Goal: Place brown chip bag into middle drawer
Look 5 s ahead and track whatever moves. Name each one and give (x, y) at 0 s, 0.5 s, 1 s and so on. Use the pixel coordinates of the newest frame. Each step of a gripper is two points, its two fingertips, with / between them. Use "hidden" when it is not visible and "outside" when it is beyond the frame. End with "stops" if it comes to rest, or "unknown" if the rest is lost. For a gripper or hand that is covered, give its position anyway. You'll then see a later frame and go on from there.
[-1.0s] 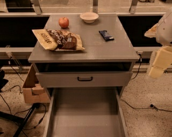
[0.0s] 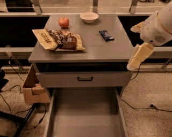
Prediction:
brown chip bag: (59, 40) (59, 40) (59, 40) (59, 40) (59, 40) (59, 40) (59, 40) (59, 40) (59, 40) (63, 39) (69, 34)
robot gripper with yellow fingers: (130, 69)/(131, 29) (110, 56)/(113, 21) (91, 44)/(94, 14) (73, 44)/(77, 18) (62, 47)/(67, 23) (57, 49)/(61, 28) (56, 48)/(60, 33) (56, 47)/(59, 38) (56, 46)/(58, 42) (61, 39)/(62, 35) (68, 29)/(69, 26)

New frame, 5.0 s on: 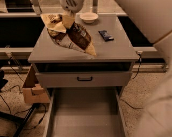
brown chip bag: (69, 34) (77, 43) (86, 53) (93, 67) (97, 90) (99, 109) (98, 118) (101, 118) (103, 118) (102, 118) (94, 119)
robot gripper with yellow fingers: (68, 29)/(69, 26) (77, 37)/(77, 33) (86, 45)/(86, 41) (94, 59)/(93, 54) (99, 84)/(99, 79) (102, 105)/(103, 100) (100, 117)/(101, 114) (102, 115)/(103, 112) (103, 115)/(104, 112) (103, 115)/(104, 111) (98, 120)/(104, 109)

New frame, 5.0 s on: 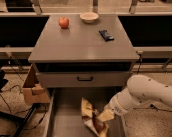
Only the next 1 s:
brown chip bag: (94, 119) (91, 121) (91, 121)
robot gripper with yellow fingers: (98, 120)/(104, 109) (98, 126)/(109, 102) (99, 127)/(111, 98)

